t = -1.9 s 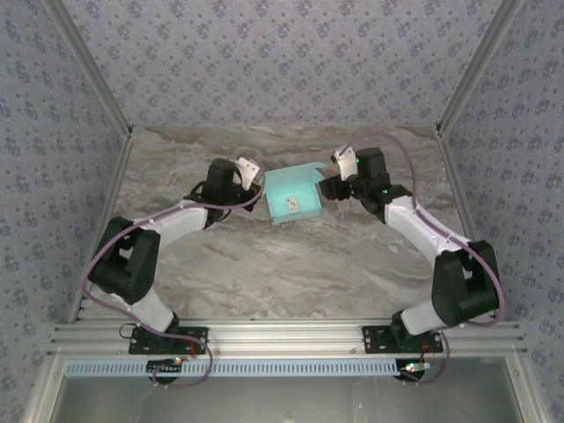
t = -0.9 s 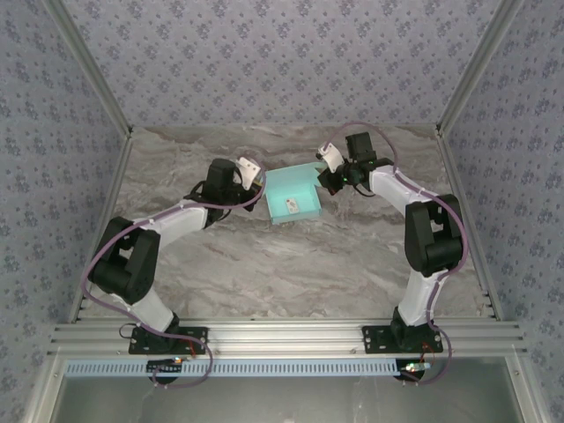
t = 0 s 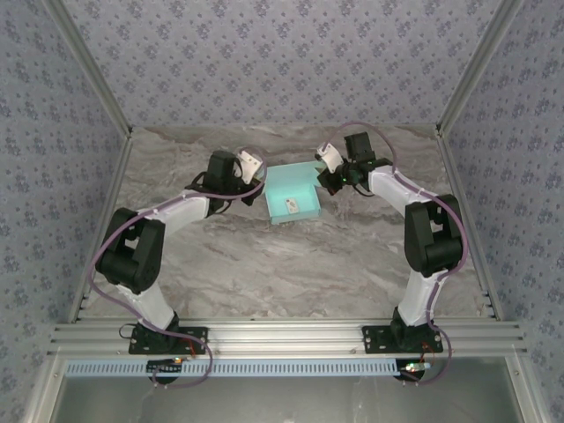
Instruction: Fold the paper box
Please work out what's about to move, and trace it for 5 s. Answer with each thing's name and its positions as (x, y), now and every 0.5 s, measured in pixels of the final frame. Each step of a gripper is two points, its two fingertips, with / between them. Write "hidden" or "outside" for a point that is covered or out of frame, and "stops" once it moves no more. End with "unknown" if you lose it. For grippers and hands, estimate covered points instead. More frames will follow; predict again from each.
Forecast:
teal paper box: (293, 191) (291, 189) (291, 191) (291, 196) (290, 200) (288, 205) (286, 210) stops
robot's left gripper: (263, 184)/(263, 184) (263, 181)/(263, 181) (263, 178)/(263, 178) (261, 189)/(261, 189) (263, 197)/(263, 197) (262, 205)/(262, 205) (261, 212)/(261, 212) (254, 214)/(263, 214) (248, 217)/(264, 217) (228, 208)/(250, 210) (251, 178)/(271, 181)
robot's right gripper: (319, 178)/(319, 178) (316, 176)/(317, 176) (312, 174)/(312, 174) (308, 183)/(308, 183) (309, 189)/(309, 189) (310, 199)/(311, 199) (310, 206)/(311, 206) stops

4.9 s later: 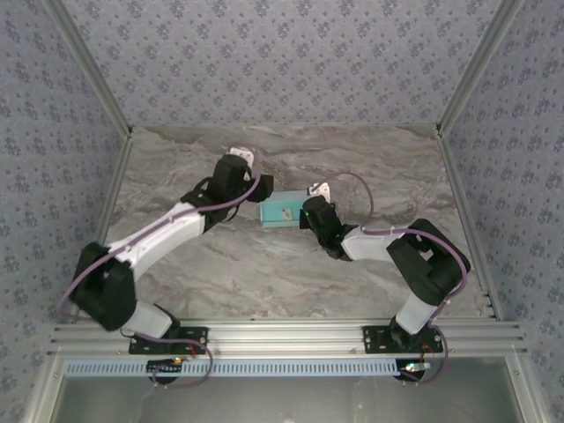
teal paper box: (286, 210) (286, 210) (287, 209) (288, 207) (288, 210) (290, 209) (289, 209) (289, 210) (290, 217) (289, 225) (288, 225)
robot's left gripper: (246, 177)/(267, 179) (252, 193)/(272, 196) (254, 197)/(273, 200) (254, 200)/(272, 203) (254, 207)/(272, 210) (253, 202)/(271, 207) (253, 187)/(271, 192) (260, 191)/(276, 195) (264, 202)/(279, 205) (259, 215)/(275, 218) (257, 212)/(273, 215)
robot's right gripper: (310, 204)/(311, 204) (310, 204)/(311, 204) (304, 207)/(316, 205) (303, 191)/(319, 188) (303, 202)/(318, 199) (305, 202)/(319, 198) (307, 196)/(322, 192) (308, 215)/(326, 209) (307, 215)/(325, 209) (304, 218)/(323, 212) (304, 242)/(322, 238)

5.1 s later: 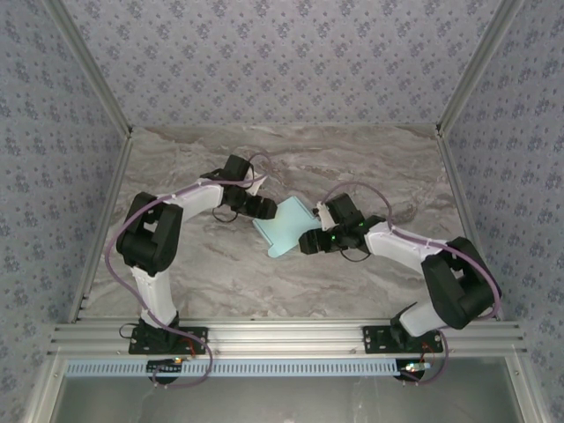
teal paper box: (287, 226) (287, 226) (286, 226) (285, 226) (286, 220) (289, 218) (294, 218) (299, 218) (301, 219) stops
robot's left gripper: (258, 211)/(274, 214) (263, 224)/(277, 225) (258, 223)/(276, 224) (263, 221)/(273, 221) (264, 218)/(274, 217) (269, 217)/(281, 216) (280, 226)/(292, 225) (264, 215)/(281, 216) (277, 221)/(298, 232) (289, 226)/(306, 239) (291, 224)/(301, 232)
robot's right gripper: (302, 245)/(319, 243) (300, 227)/(314, 230) (302, 226)/(314, 231) (300, 229)/(306, 232) (302, 218)/(303, 219) (303, 210)/(304, 210) (303, 208)/(304, 209) (307, 208)/(307, 208) (306, 208)/(307, 208) (306, 208)/(307, 208) (306, 205)/(312, 208)

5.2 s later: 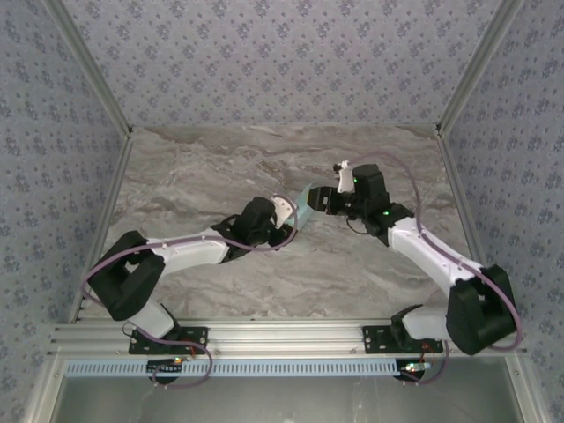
robot's left gripper: (284, 220)/(294, 228) (271, 213)/(279, 221) (270, 210)/(276, 220) (269, 212)/(275, 222) (269, 213)/(274, 223) (269, 213)/(275, 223) (269, 213)/(275, 223) (269, 212)/(275, 221) (270, 210)/(277, 219) (271, 213)/(278, 222) (276, 220)/(282, 229)
robot's right gripper: (307, 196)/(317, 197) (319, 183)/(331, 176) (315, 194)/(322, 181) (312, 187)/(316, 178) (310, 186)/(314, 176) (311, 186)/(316, 175) (309, 184)/(311, 178) (308, 181)/(308, 181) (307, 180)/(307, 180) (308, 186)/(308, 186) (312, 195)/(312, 194)

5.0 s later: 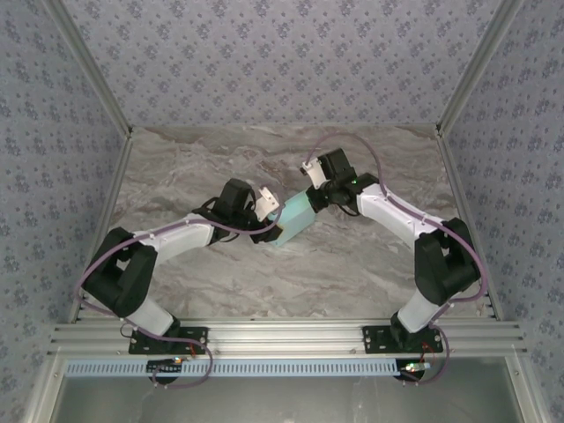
robot's left gripper: (276, 220)/(282, 229) (277, 221)/(283, 230) (281, 219)/(286, 228) (283, 218)/(287, 228) (283, 217)/(287, 227) (283, 218)/(288, 227) (284, 218)/(289, 228) (275, 212)/(284, 224) (269, 206)/(279, 218) (266, 213)/(272, 219) (268, 218)/(268, 218)
robot's right gripper: (312, 194)/(312, 194) (314, 197)/(315, 196) (320, 198)/(320, 198) (323, 199)/(323, 199) (324, 200)/(325, 199) (326, 203)/(326, 203) (326, 204)/(327, 204) (325, 209)/(325, 209) stops

